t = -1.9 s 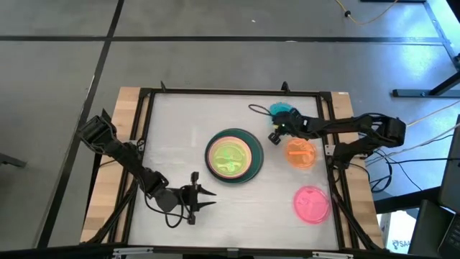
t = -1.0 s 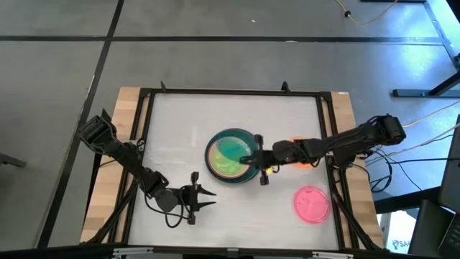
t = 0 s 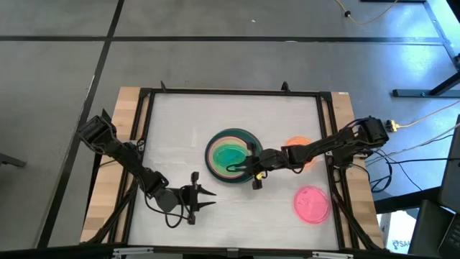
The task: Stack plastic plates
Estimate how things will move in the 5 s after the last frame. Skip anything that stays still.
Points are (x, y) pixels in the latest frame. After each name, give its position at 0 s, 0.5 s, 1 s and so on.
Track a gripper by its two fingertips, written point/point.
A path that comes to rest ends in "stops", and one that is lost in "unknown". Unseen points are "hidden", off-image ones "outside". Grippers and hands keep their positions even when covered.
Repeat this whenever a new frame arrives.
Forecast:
orange translucent plate: (300, 153) (300, 153) (300, 153) (300, 153) (299, 153) (290, 144) (271, 145) (249, 148) (233, 152) stops
robot's right gripper: (236, 169)/(235, 167) (236, 171)/(235, 164) (267, 166)/(267, 160) (287, 167)/(288, 160) (286, 163)/(287, 158) (286, 159)/(286, 159) (277, 152)/(277, 152) (261, 153)/(261, 153) (239, 169)/(239, 169) (237, 167)/(237, 167) (238, 171)/(238, 166)

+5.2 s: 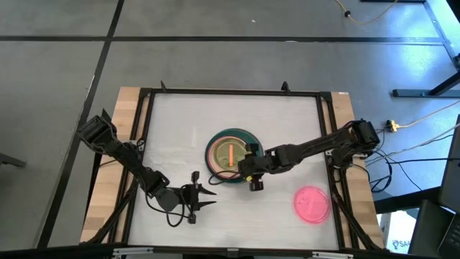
pink translucent plate: (311, 204) (311, 204) (310, 205) (306, 207) (302, 209) (288, 206) (256, 183) (233, 157) stops
robot's left gripper: (217, 195)/(216, 201) (219, 194)/(218, 200) (219, 195)/(218, 201) (219, 194)/(219, 200) (219, 194)/(219, 200) (218, 195)/(217, 201) (207, 201)/(206, 207) (207, 199)/(206, 205) (207, 199)/(205, 205) (209, 195)/(208, 202) (210, 168)/(210, 175)
robot's right gripper: (243, 171)/(242, 164) (270, 183)/(269, 176) (304, 189)/(306, 183) (305, 191)/(306, 185) (305, 192)/(305, 191) (294, 195)/(294, 195) (266, 169)/(266, 169) (246, 138)/(246, 138) (243, 145)/(243, 145) (242, 147)/(244, 143) (249, 138)/(250, 133)

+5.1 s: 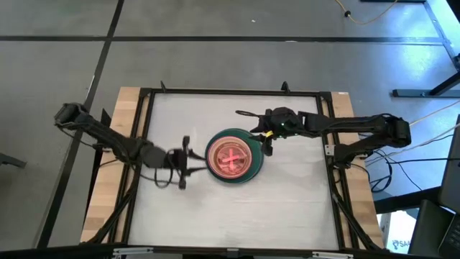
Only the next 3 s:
robot's left gripper: (209, 162)/(209, 168) (195, 143)/(195, 144) (187, 138)/(187, 138) stops
robot's right gripper: (250, 137)/(251, 132) (255, 142)/(255, 139) (267, 145)/(267, 144) (282, 144)/(282, 144) (287, 143)/(287, 143) stops

